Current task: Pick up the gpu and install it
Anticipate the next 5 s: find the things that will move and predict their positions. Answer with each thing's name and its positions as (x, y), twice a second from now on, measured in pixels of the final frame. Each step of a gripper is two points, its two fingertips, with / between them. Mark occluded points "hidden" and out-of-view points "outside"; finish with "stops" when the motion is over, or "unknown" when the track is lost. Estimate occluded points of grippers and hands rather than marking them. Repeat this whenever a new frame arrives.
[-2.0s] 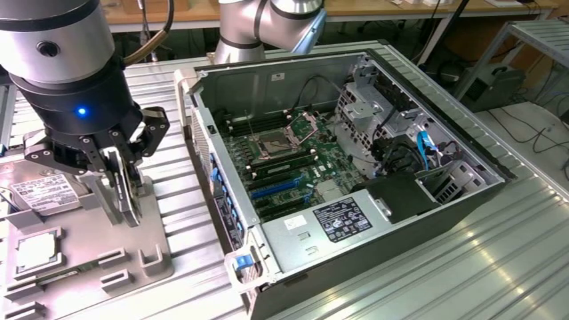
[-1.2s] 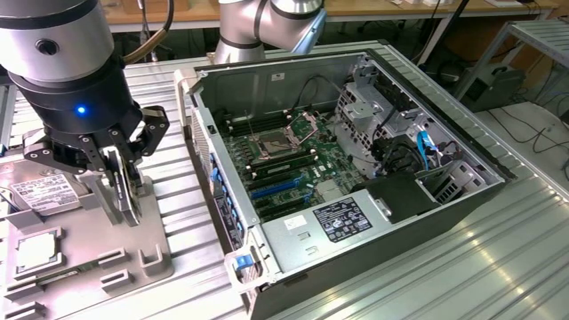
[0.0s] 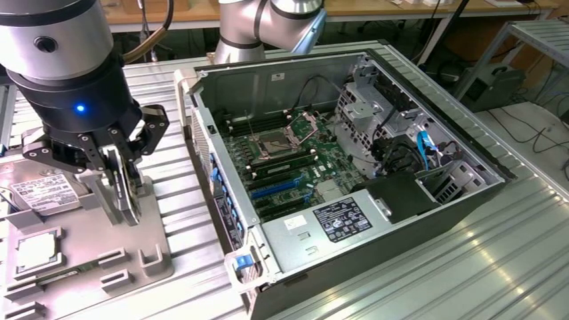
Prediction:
graphics card: (124, 182) (124, 181) (123, 180) (123, 179) (122, 177) (122, 176) (121, 174) (120, 171) (113, 156) (108, 145) (105, 139)
gripper: (133, 174)/(117, 178) (132, 173)/(117, 178) (132, 172)/(116, 176) (131, 171)/(116, 175) (131, 169)/(115, 174) (130, 168)/(114, 173) (130, 166)/(113, 171) (128, 163)/(112, 168) (124, 151)/(106, 155) (117, 135)/(98, 139) (115, 131)/(96, 135)

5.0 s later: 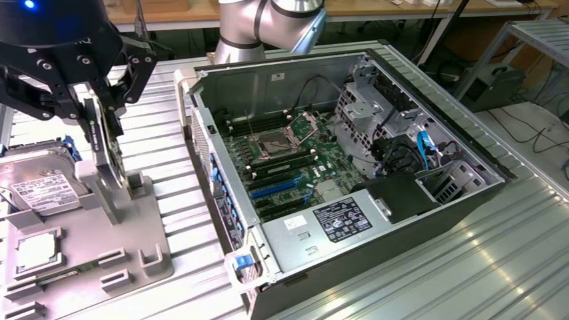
graphics card: (105, 139) (104, 136) (102, 134) (101, 132) (100, 129) (99, 127) (97, 125) (96, 122) (95, 120) stops
gripper: (115, 131)/(96, 135) (115, 129)/(95, 133) (114, 127)/(94, 131) (113, 124)/(93, 128) (112, 121)/(92, 126) (111, 119)/(91, 124) (110, 117)/(89, 121) (109, 115)/(89, 119) (108, 113)/(88, 117) stops

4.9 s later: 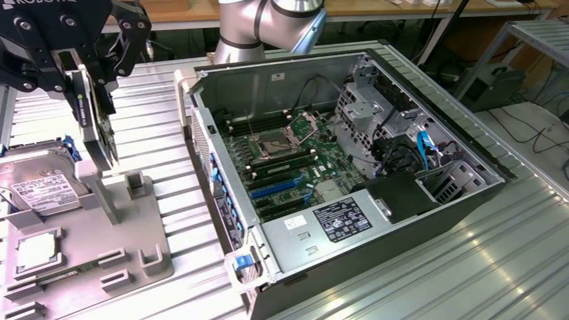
graphics card: (93, 116) (96, 116) (99, 115) (104, 114) (108, 113) (114, 111) (122, 110) (131, 108) (139, 107) (148, 105) (158, 103)
gripper: (107, 110)/(86, 114) (109, 109)/(89, 114) (113, 109)/(92, 113) (117, 108)/(96, 112) (120, 108)/(100, 112) (125, 107)/(105, 111) (133, 106)/(113, 110) (142, 104)/(122, 108) (147, 103)/(128, 107) (158, 102)/(140, 105) (165, 101)/(147, 104)

